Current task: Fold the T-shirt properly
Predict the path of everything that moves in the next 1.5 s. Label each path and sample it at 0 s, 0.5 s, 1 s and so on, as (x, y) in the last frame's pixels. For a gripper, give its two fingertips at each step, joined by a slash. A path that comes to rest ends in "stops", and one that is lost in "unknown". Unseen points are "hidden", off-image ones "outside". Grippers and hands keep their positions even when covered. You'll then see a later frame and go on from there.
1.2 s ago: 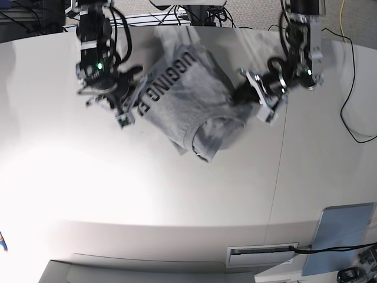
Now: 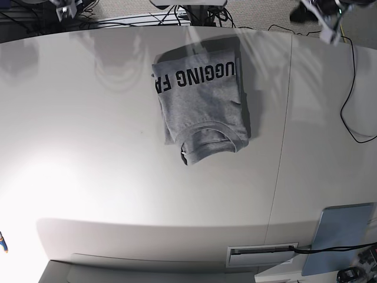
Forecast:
robot's left gripper: (295, 23)/(294, 23) outside outside unknown

